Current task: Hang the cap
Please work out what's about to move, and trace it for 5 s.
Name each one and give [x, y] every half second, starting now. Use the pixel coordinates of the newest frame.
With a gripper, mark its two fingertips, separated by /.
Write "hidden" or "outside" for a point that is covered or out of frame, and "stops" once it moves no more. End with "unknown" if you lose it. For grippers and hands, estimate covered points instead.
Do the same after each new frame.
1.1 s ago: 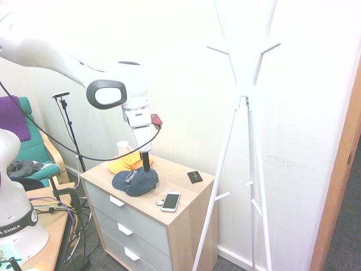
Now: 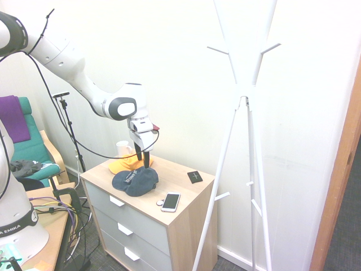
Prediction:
dark blue baseball cap: [136, 181] [136, 181] [136, 181] [136, 181] [136, 181] [138, 181] [148, 168] [166, 129] [185, 77] [206, 39] [219, 57]
gripper: [147, 166]/[140, 159] [145, 170]/[137, 165] [145, 175]/[135, 172] [146, 174]/[138, 171] [145, 173]/[140, 171] [145, 171]/[144, 171] [146, 160]/[146, 160] [157, 112]/[157, 112] [181, 41]/[181, 41] [193, 4]/[193, 4] [207, 28]/[207, 28]

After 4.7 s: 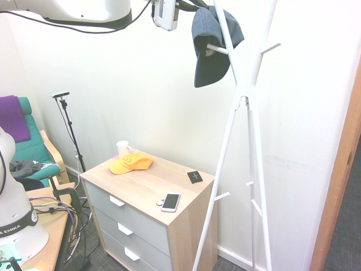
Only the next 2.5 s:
dark blue baseball cap: [216, 45] [221, 65] [216, 70] [213, 77] [211, 84] [210, 85]
gripper: [203, 9]/[203, 9] [207, 34]/[207, 34] [206, 31]/[204, 40] [206, 26]/[200, 48] [203, 30]/[196, 54] [174, 40]/[162, 49]

